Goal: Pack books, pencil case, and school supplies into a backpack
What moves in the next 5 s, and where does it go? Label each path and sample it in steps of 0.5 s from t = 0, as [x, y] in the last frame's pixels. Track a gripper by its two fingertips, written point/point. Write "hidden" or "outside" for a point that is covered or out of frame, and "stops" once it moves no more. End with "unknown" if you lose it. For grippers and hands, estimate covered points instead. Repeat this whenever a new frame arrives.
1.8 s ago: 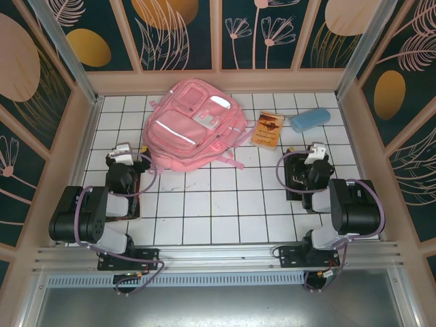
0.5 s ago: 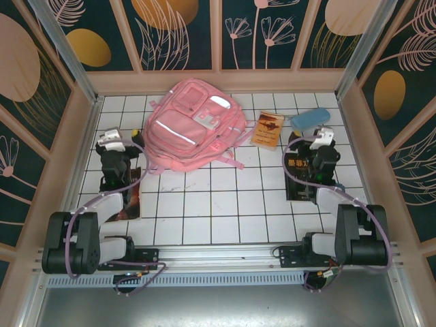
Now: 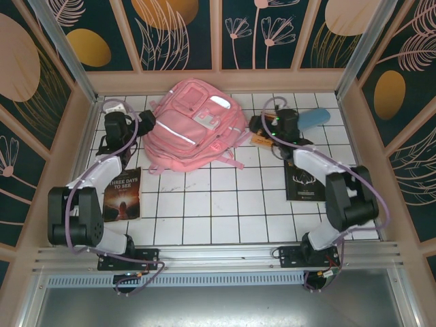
pink backpack: [195, 126] [195, 126] [199, 127] [204, 131] [206, 134] [206, 134] [205, 132] [202, 129] stops
robot's left gripper: [121, 124]/[138, 111] [149, 129]/[162, 120] [158, 138]/[168, 132] [175, 147]/[188, 143] [200, 141]/[212, 143] [198, 144]/[209, 149] [201, 143]/[206, 146] [193, 133]/[196, 135] [191, 130]/[194, 131] [191, 128]/[193, 129] [186, 124]/[188, 125]
robot's right gripper: [256, 119]/[275, 124] [213, 133]/[227, 140] [216, 134]/[228, 141] [238, 130]/[250, 135] [256, 137]/[270, 143] [256, 137]/[269, 143] [256, 137]/[268, 140] [249, 139]/[260, 138] [240, 143]/[245, 141] [239, 139]/[243, 138] [237, 136]/[240, 133]

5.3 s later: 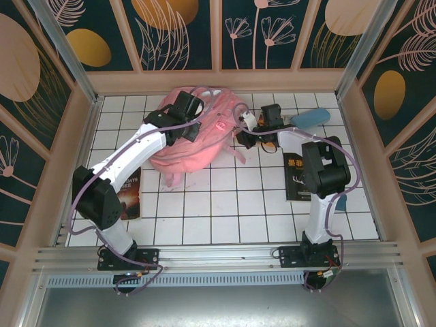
pink backpack: [197, 130] [197, 131] [196, 131] [195, 131] [196, 131] [202, 130] [207, 129] [207, 128] [207, 128] [208, 125] [208, 124]
robot's left gripper: [178, 120]/[180, 120] [177, 122]/[180, 123] [177, 121]/[179, 122] [177, 121]/[179, 122] [179, 121]/[180, 121] [188, 120]/[196, 121] [181, 125]/[195, 130] [195, 131]/[205, 138] [199, 135]/[208, 142] [204, 129]/[207, 131] [201, 124]/[210, 126]
robot's right gripper: [236, 135]/[237, 135] [234, 138]/[238, 133] [231, 137]/[233, 133] [232, 136]/[232, 135] [227, 146]/[228, 146] [228, 150]/[228, 150] [239, 140]/[239, 140] [240, 140]/[241, 140] [241, 141]/[241, 141] [234, 150]/[234, 150] [225, 160]/[230, 157]

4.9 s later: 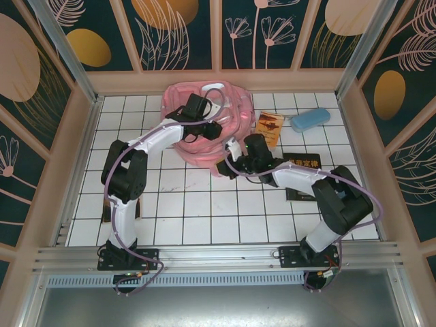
pink backpack: [208, 124] [208, 124] [205, 124] [200, 123] [190, 121] [189, 121] [189, 121] [190, 121] [193, 121] [201, 120] [203, 123]
robot's left gripper: [205, 124]/[211, 126] [179, 118]/[194, 116] [173, 128]/[187, 124] [179, 145]/[190, 139] [181, 149]/[192, 140] [185, 145]/[191, 139] [184, 145]/[190, 139] [183, 145]/[185, 144] [180, 147]/[181, 147] [174, 145]/[175, 145] [191, 148]/[191, 148]
robot's right gripper: [215, 163]/[217, 161] [239, 127]/[250, 130] [240, 133]/[248, 140] [226, 131]/[226, 131] [204, 122]/[204, 122] [201, 123]/[201, 123] [199, 123]/[199, 124] [199, 125]/[199, 125] [208, 131]/[208, 131] [233, 125]/[234, 126] [226, 130]/[234, 137]

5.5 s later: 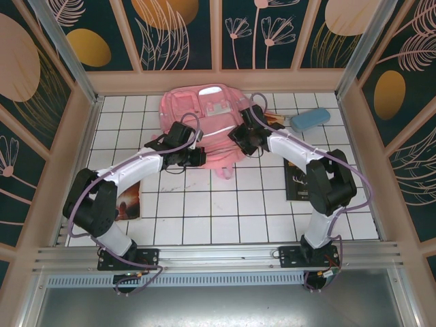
book titled Three Days to See: [122, 194] [122, 194] [122, 194] [122, 194] [122, 194] [126, 193] [144, 187] [162, 181] stops
robot's left gripper: [197, 155]/[197, 155] [198, 153]/[198, 153] [185, 154]/[185, 154] [170, 145]/[170, 145] [143, 144]/[161, 138] [121, 186]/[140, 173] [152, 178]/[167, 164] [141, 161]/[156, 146] [127, 187]/[140, 175] [135, 188]/[144, 179] [137, 188]/[144, 182]
robot's right gripper: [233, 136]/[240, 143] [237, 143]/[242, 147] [247, 140]/[247, 140] [250, 134]/[250, 134] [247, 123]/[261, 131] [238, 119]/[256, 126] [237, 118]/[255, 125] [211, 131]/[226, 133] [178, 158]/[188, 156] [174, 164]/[183, 161] [174, 164]/[179, 163]

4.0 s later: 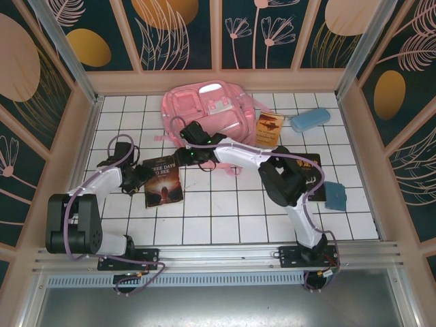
book titled Three Days to See: [162, 181] [163, 180] [164, 179] [167, 175] [183, 158] [184, 148] [175, 142] [167, 135] [177, 109] [183, 89] [185, 89]
robot's left gripper: [127, 187]/[140, 175] [135, 188]/[144, 179] [137, 188]/[144, 182] [135, 185]/[144, 177] [138, 159]/[150, 146] [162, 153]/[172, 140] [175, 148]/[177, 145] [154, 138]/[156, 137] [157, 100]/[158, 98] [164, 83]/[164, 81] [165, 85]/[165, 83]
robot's right gripper: [178, 158]/[188, 156] [174, 164]/[183, 161] [174, 164]/[179, 162] [174, 158]/[174, 158] [185, 139]/[186, 139] [207, 134]/[207, 134] [208, 135]/[208, 135] [217, 121]/[232, 124] [211, 117]/[221, 126] [203, 103]/[206, 116] [201, 96]/[201, 101]

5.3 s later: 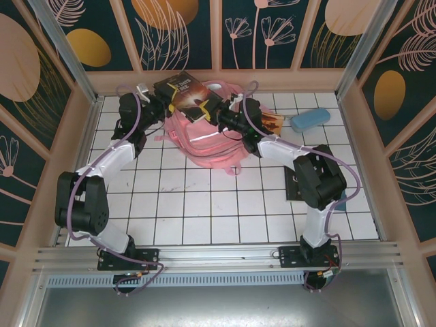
book titled Three Days to See: [189, 96] [228, 105] [266, 114] [280, 117] [279, 116] [278, 115] [279, 116] [277, 116] [256, 120] [225, 122] [222, 114]
robot's left gripper: [168, 94]/[166, 83] [163, 117]/[175, 106] [190, 126]/[211, 126] [206, 128]/[221, 135] [207, 132]/[219, 140] [206, 131]/[218, 140] [210, 131]/[214, 134] [203, 110]/[204, 110] [203, 95]/[203, 95] [192, 86]/[192, 86] [184, 89]/[185, 89]
robot's right gripper: [202, 103]/[203, 104] [229, 118]/[230, 120] [270, 117]/[272, 119] [286, 120]/[287, 122] [284, 120]/[286, 122] [284, 119]/[285, 121] [284, 119]/[285, 121] [291, 119]/[292, 121] [264, 125]/[266, 127] [231, 123]/[233, 124] [230, 118]/[232, 120]

